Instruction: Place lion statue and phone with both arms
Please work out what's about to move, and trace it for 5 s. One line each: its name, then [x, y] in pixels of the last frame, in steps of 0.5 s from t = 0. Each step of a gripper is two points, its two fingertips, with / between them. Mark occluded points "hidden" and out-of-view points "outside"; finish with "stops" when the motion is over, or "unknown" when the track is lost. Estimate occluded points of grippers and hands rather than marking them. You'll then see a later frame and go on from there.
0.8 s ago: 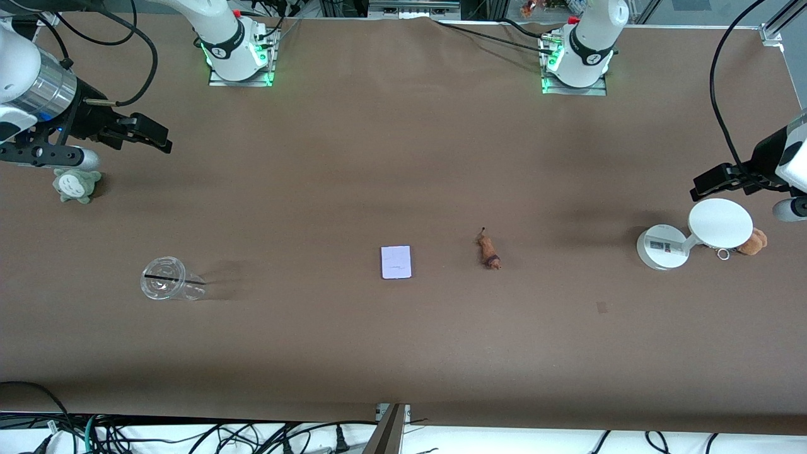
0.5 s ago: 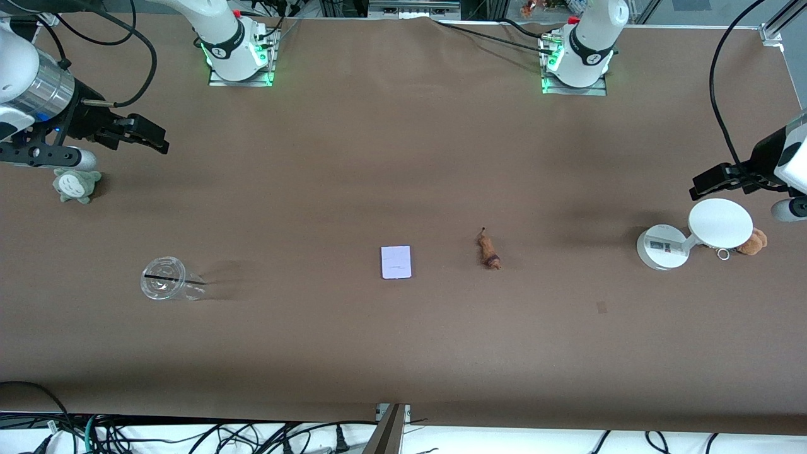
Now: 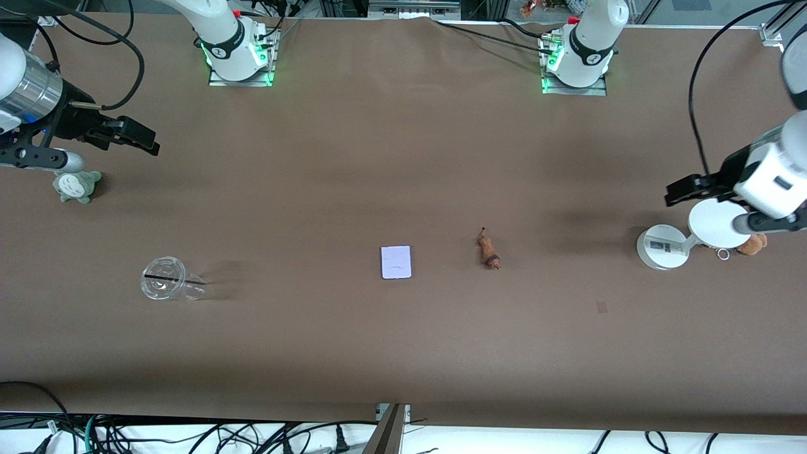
brown lion statue: [488, 250] [488, 250] hidden hidden hidden hidden hidden [629, 255] stops
robot's left gripper: [666, 201]/[713, 197] [552, 241]/[593, 233] [484, 257]/[520, 251] [463, 253]/[496, 250] [465, 253]/[498, 251] [484, 258]/[497, 257] [571, 269]/[585, 269] [622, 260]/[635, 261] [626, 250]/[638, 249] [621, 249]/[633, 249] [609, 252]/[640, 251]
robot's right gripper: [111, 146]/[155, 151] [109, 147]/[154, 152] [154, 165]/[199, 166] [209, 194]/[251, 195] [249, 216]/[289, 218] [299, 240]/[337, 243] [341, 251]/[376, 257] [369, 258]/[403, 260] [381, 263]/[414, 261] stops

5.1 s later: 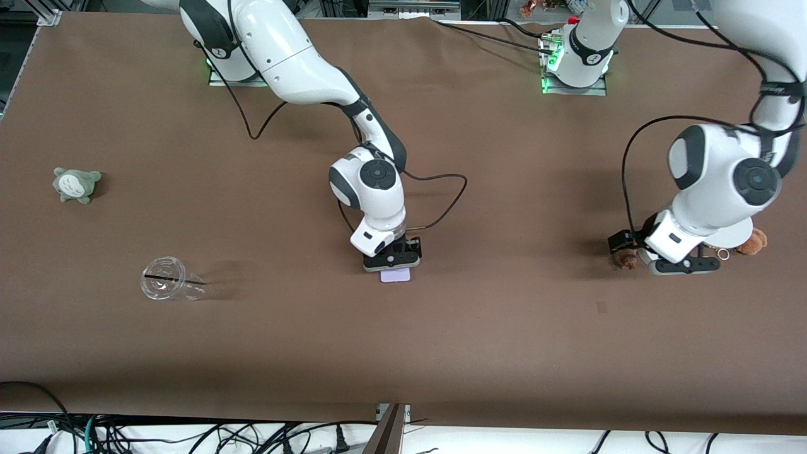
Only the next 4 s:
lavender folded phone: [395, 265] [348, 291] [292, 293] [263, 293] [252, 288] stops
clear plastic cup: [171, 280] [171, 280] [171, 280] [171, 280] [171, 280] [159, 278] [145, 276] [140, 274] [135, 273]
robot's left gripper: [613, 251]/[648, 250] [663, 233]/[707, 230] [713, 216]/[764, 211] [719, 189]/[771, 183] [704, 176]/[753, 170] stops
robot's right gripper: [380, 268]/[409, 265] [332, 292]/[362, 288] [266, 296]/[296, 291] [247, 290]/[276, 286] [234, 287]/[264, 284] [198, 284]/[234, 283] [149, 226]/[190, 229] [118, 185]/[161, 188] [107, 173]/[152, 175]

